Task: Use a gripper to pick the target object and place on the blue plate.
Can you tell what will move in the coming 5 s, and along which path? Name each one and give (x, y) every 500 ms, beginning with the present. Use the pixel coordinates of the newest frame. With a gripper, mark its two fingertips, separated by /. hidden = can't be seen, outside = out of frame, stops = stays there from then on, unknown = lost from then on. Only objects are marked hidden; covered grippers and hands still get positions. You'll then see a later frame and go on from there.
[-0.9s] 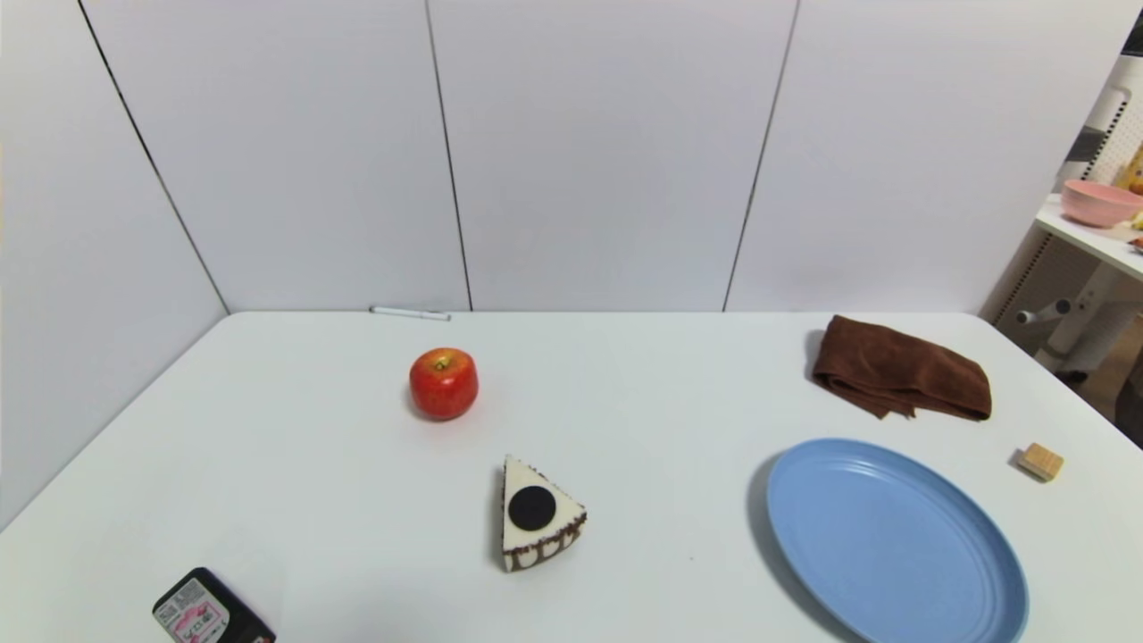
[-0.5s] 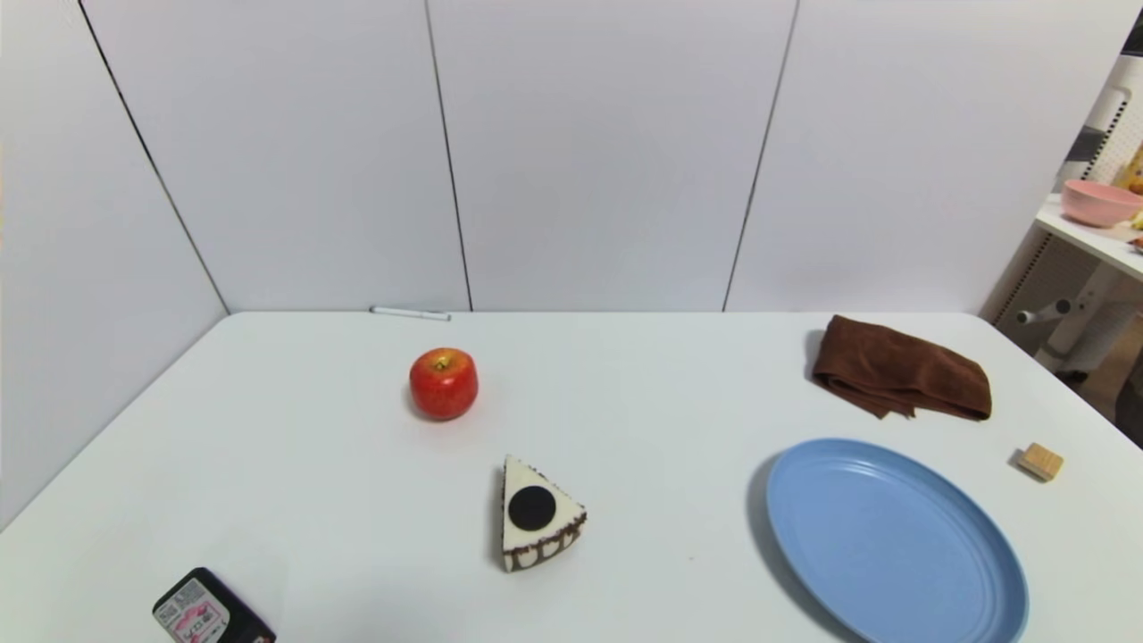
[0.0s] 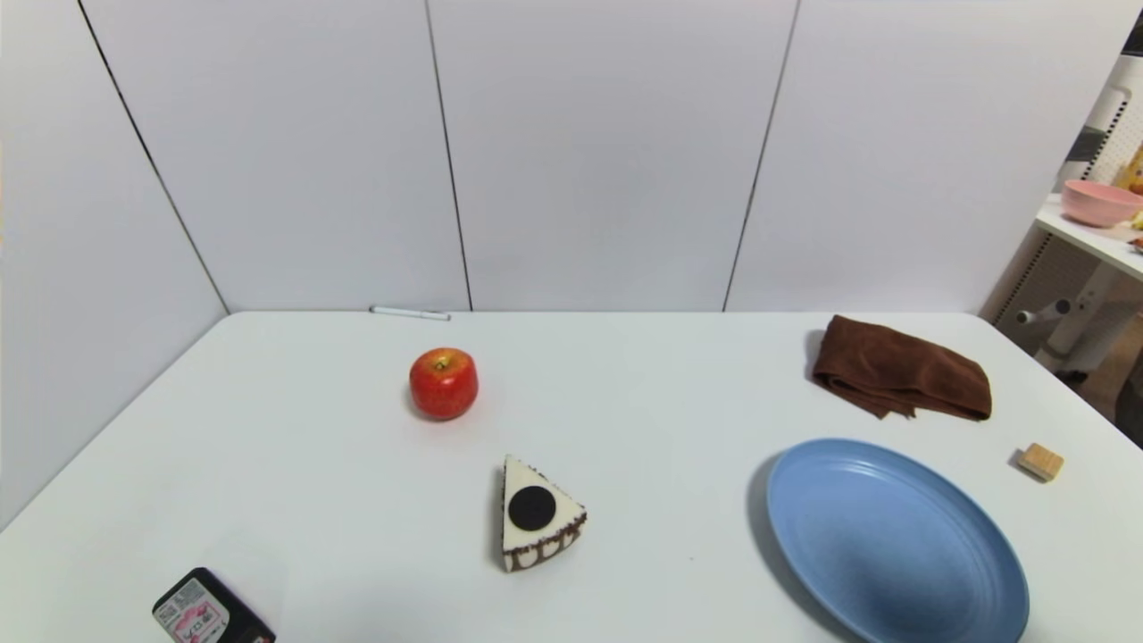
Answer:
brown cloth: (897, 368) (897, 368) (897, 368) (897, 368) (897, 368) (897, 369) (902, 364) (931, 362) (960, 360) (989, 364) (1005, 474)
black gripper: outside (997, 284)/(995, 275) (964, 345)/(1005, 295) (929, 370)/(942, 318) (882, 359)/(904, 311) (866, 373)/(894, 327) (872, 363)/(880, 354) (895, 354)/(902, 346) (919, 346)/(923, 338) (941, 344)/(943, 337) (940, 443)/(943, 435)

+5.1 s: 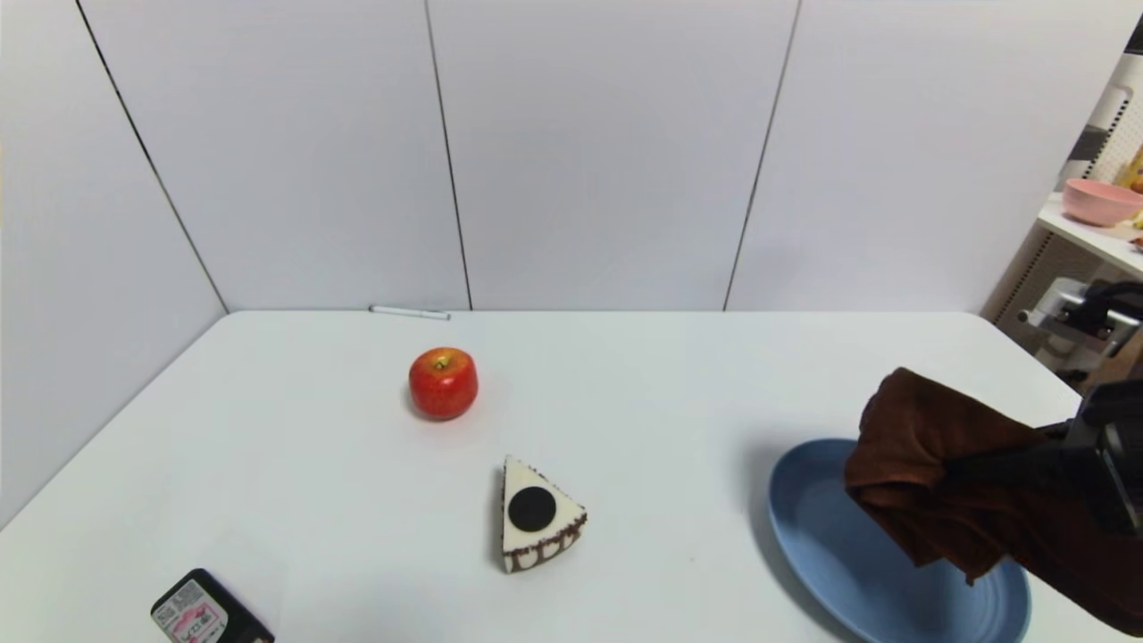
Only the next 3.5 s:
brown cloth: (1009, 504) (960, 504) (902, 541) stops
black gripper: (939, 470)/(943, 461) (911, 476)/(919, 464) (915, 479)/(950, 433) (983, 518)/(1023, 471) (1086, 641)/(1073, 618) outside outside outside

